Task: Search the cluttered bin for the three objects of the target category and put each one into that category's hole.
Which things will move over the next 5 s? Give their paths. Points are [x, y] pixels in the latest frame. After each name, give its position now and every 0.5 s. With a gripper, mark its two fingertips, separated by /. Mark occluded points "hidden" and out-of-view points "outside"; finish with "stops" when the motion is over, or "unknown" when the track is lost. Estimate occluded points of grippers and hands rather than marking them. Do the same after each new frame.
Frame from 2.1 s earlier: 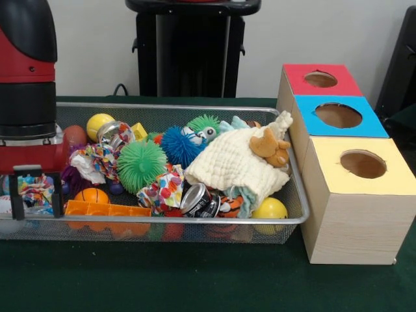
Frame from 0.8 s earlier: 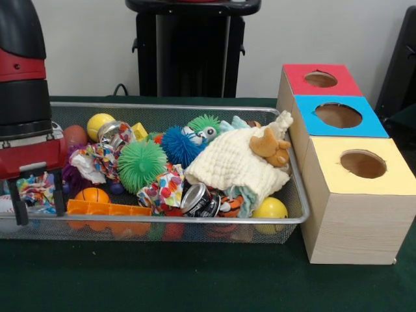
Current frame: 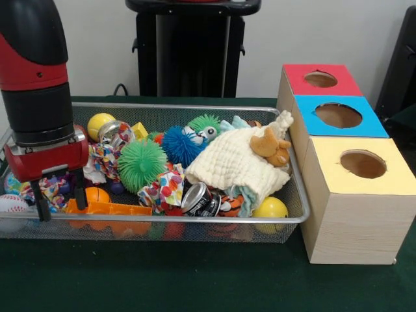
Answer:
crumpled colorful paper: [43, 193] [43, 193] [39, 191] [40, 189] [41, 188] [49, 189] [55, 190] [48, 191] [43, 191] stops
long orange toy block: [109, 217] [109, 217] [95, 191] [95, 192] stops
gripper: [75, 212]/[49, 221] [73, 212]/[46, 220] [50, 200]/[23, 207] [16, 183]/outside [17, 182]/outside [44, 182]/[18, 187] [69, 180]/[44, 186] [68, 178]/[43, 184] [55, 149]/[28, 154] [22, 139]/outside [7, 168]/outside

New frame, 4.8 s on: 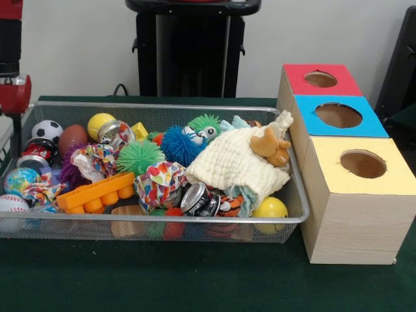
gripper: [4, 159]/outside [21, 174]/outside [41, 172]/[13, 171] [50, 168]/[24, 168] [32, 171]/[7, 170] [22, 181]/outside [25, 185]/outside [28, 183]/[2, 180] [54, 177]/[26, 175] [59, 175]/[31, 174] [49, 183]/[23, 182]

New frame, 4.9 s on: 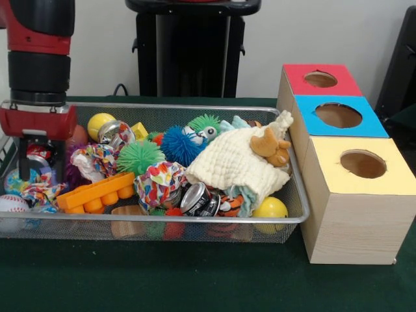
crumpled colorful paper: [43, 192] [45, 192] [45, 195] [43, 196] [44, 194] [46, 194] [45, 198] [46, 200] [51, 200] [58, 193] [69, 184]
long orange toy block: [96, 194] [96, 194] [96, 196] [97, 196] [99, 197] [99, 198] [99, 199] [99, 201] [102, 206] [108, 204] [121, 203]
small orange basketball: [88, 201] [88, 201] [86, 201] [86, 202] [85, 204] [85, 207] [84, 207] [85, 207] [86, 207] [93, 203] [101, 199]
crushed clear plastic bottle: [43, 218] [43, 218] [43, 218] [43, 218] [43, 218] [43, 218] [42, 219] [44, 221] [49, 222] [55, 218] [68, 210]
gripper: [50, 182]/[24, 181] [58, 190]/[34, 190] [61, 193]/[37, 192] [58, 196]/[34, 196] [57, 206]/[32, 207] [56, 219]/[30, 221] [58, 225]/[32, 227] [59, 227]/[33, 230] [54, 231]/[47, 232] [68, 224]/[68, 224] [78, 214]/[78, 214]

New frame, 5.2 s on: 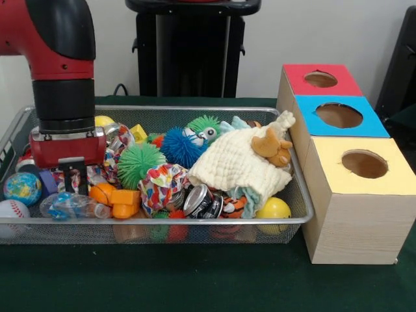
crumpled colorful paper: [73, 180] [75, 175] [87, 160] [108, 138] [127, 121] [143, 132] stops
small orange basketball: [104, 198] [98, 202] [96, 202] stops
crushed clear plastic bottle: [73, 207] [73, 211] [75, 224] stops
gripper: [75, 209]/[75, 209] [70, 198]/[70, 198] [79, 182]/[79, 182] [95, 159]/[95, 159] [118, 135]/[114, 135] [141, 124]/[118, 124] [129, 123]/[107, 122] [100, 126]/[76, 124] [77, 133]/[52, 129] [61, 135]/[38, 128] [39, 141]/[22, 132]

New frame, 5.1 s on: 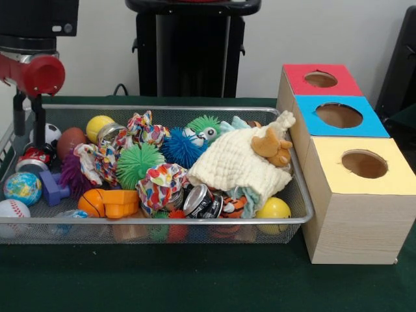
gripper: [29, 144]/[13, 135] [3, 160]/outside [26, 174]/[13, 165] [56, 176]/[41, 167] [70, 179]/[54, 171] [70, 184]/[54, 176] [58, 193]/[42, 186] [69, 204]/[53, 198] [77, 207]/[61, 201] [80, 209]/[63, 203] [88, 213]/[70, 208]

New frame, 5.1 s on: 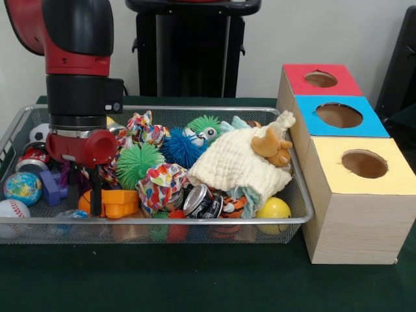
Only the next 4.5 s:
small orange basketball: [94, 204] [96, 204] [99, 203] [100, 203] [100, 202] [100, 196] stops
gripper: [89, 213]/[72, 208] [94, 214]/[76, 209] [97, 214]/[79, 209] [101, 215]/[82, 210] [101, 215]/[81, 210] [91, 219]/[70, 215] [90, 220]/[67, 217] [89, 221]/[65, 218] stops

